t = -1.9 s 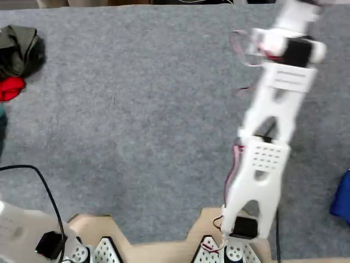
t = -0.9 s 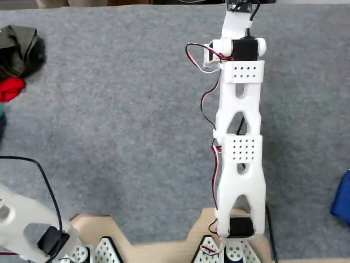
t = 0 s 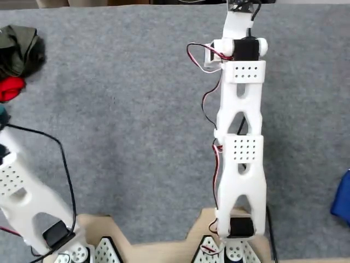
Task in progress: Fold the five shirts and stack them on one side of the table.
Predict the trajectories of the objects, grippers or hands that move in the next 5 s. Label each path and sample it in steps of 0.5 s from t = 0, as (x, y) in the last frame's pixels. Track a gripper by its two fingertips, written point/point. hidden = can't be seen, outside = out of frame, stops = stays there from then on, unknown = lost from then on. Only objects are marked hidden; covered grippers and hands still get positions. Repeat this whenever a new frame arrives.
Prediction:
teal shirt: (1, 121) (1, 126) (1, 129) (10, 115) (53, 96) (106, 93) (123, 98) (131, 107) (124, 123) (124, 131) (122, 131)
left gripper: outside outside outside outside (70, 68)/(75, 67) (127, 73)/(133, 73) (148, 84)/(153, 85) (151, 101)/(156, 102) (126, 116)/(137, 115) (116, 117)/(138, 114) (104, 127)/(135, 121)
right gripper: (234, 61)/(228, 61) (235, 64)/(230, 64) (233, 69)/(227, 69) (235, 69)/(229, 69) (251, 72)/(246, 72) (277, 77)/(271, 76) (291, 81)/(283, 81) (291, 97)/(280, 98) (279, 121)/(268, 122) (277, 134)/(264, 136) (268, 131)/(252, 134)

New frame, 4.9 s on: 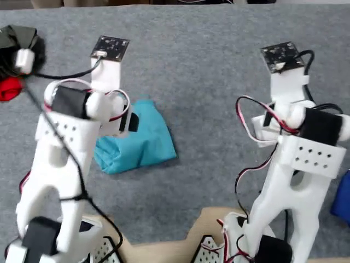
teal shirt: (122, 131) (122, 131) (122, 131) (126, 130) (142, 127) (158, 123) (168, 125) (174, 134) (176, 135) stops
left gripper: (111, 127)/(139, 123) (78, 128)/(118, 111) (15, 154)/(42, 126) (13, 166)/(42, 141) (31, 155)/(61, 129) (49, 143)/(79, 117) (69, 128)/(98, 101) (90, 108)/(115, 93) (116, 93)/(144, 81) (121, 90)/(132, 87) (120, 94)/(125, 93)
right gripper: (278, 135)/(262, 136) (226, 115)/(209, 125) (139, 120)/(124, 135) (118, 126)/(105, 141) (154, 120)/(145, 130) (191, 113)/(184, 119) (223, 119)/(218, 121) (218, 147)/(213, 150) (235, 106)/(218, 116) (236, 102)/(222, 111) (236, 101)/(223, 111)

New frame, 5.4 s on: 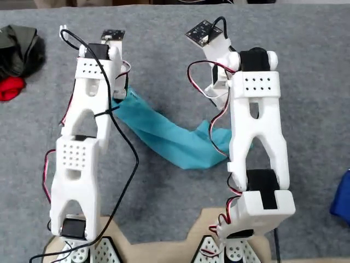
teal shirt: (176, 136) (175, 142) (166, 155) (160, 160) (157, 161) stops
left gripper: (118, 102)/(122, 102) (104, 143)/(109, 144) (99, 182)/(104, 183) (90, 169)/(109, 170) (77, 154)/(99, 150) (74, 152)/(84, 149) (74, 153)/(85, 151) (74, 154)/(94, 152) (78, 155)/(91, 154) (81, 156)/(89, 155) (81, 150)/(86, 150)
right gripper: (237, 101)/(223, 111) (238, 107)/(221, 117) (242, 143)/(226, 154) (245, 145)/(230, 157) (243, 138)/(228, 149) (242, 136)/(226, 146) (241, 136)/(226, 146) (241, 135)/(225, 145) (238, 130)/(222, 140) (235, 126)/(219, 135) (230, 120)/(215, 128)

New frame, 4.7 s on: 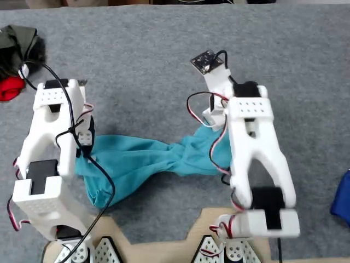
teal shirt: (156, 161) (155, 161) (155, 160) (151, 156) (149, 153) (151, 146) (155, 127) (165, 122) (176, 119) stops
left gripper: (83, 157)/(87, 156) (81, 146)/(86, 145) (79, 135)/(84, 135) (77, 113)/(81, 112) (78, 102)/(83, 101) (77, 96)/(82, 95) (75, 81)/(80, 80) (84, 97)/(89, 96) (95, 120)/(100, 119) (100, 135)/(104, 135) (100, 136)/(104, 136)
right gripper: (234, 124)/(218, 133) (228, 117)/(213, 125) (222, 110)/(207, 117) (220, 100)/(206, 106) (210, 114)/(197, 120) (212, 115)/(201, 119) (229, 81)/(222, 83) (239, 86)/(230, 88) (248, 102)/(235, 103) (221, 99)/(208, 104) (205, 107)/(193, 110)

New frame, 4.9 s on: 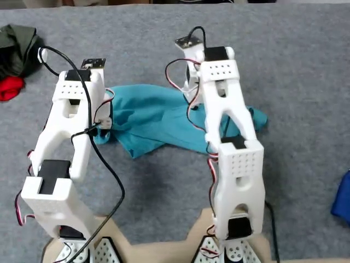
teal shirt: (176, 120) (176, 120) (176, 119) (176, 119) (176, 119) (176, 119) (176, 118) (176, 109) (175, 109) (174, 112) (174, 112)
left gripper: (100, 136)/(104, 136) (100, 136)/(104, 136) (100, 136)/(104, 136) (100, 137)/(104, 137) (100, 137)/(104, 137) (100, 137)/(104, 137) (100, 136)/(104, 136) (98, 98)/(104, 97) (98, 82)/(103, 80) stops
right gripper: (206, 106)/(193, 110) (202, 108)/(194, 111) (198, 103)/(192, 105) (201, 102)/(196, 104) (205, 102)/(200, 104) (206, 104)/(200, 106) (209, 99)/(204, 101) (227, 78)/(222, 79) (230, 87)/(223, 90) (223, 98)/(213, 102) (217, 96)/(202, 102)

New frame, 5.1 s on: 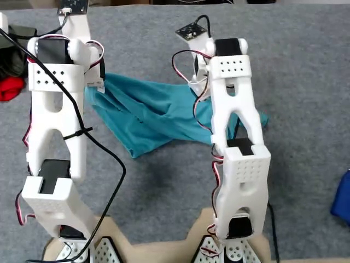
teal shirt: (174, 112) (174, 114) (174, 114) (174, 114) (174, 114) (174, 114) (174, 112) (175, 104) (176, 95) (183, 76) (189, 86)
left gripper: (97, 81)/(103, 80) (98, 86)/(104, 85) (98, 86)/(104, 85) (98, 86)/(104, 85) (98, 86)/(104, 85) (98, 86)/(104, 85) (98, 84)/(104, 83) (96, 73)/(102, 72) (94, 63)/(100, 62) (76, 28)/(83, 27) (42, 21)/(54, 19)
right gripper: (215, 96)/(200, 102) (220, 97)/(205, 102) (223, 101)/(207, 109) (225, 101)/(210, 108) (224, 94)/(210, 100) (222, 91)/(210, 96) (218, 89)/(213, 92) (229, 69)/(223, 71) (239, 49)/(233, 50) (286, 11)/(272, 11) (333, 2)/(319, 2)

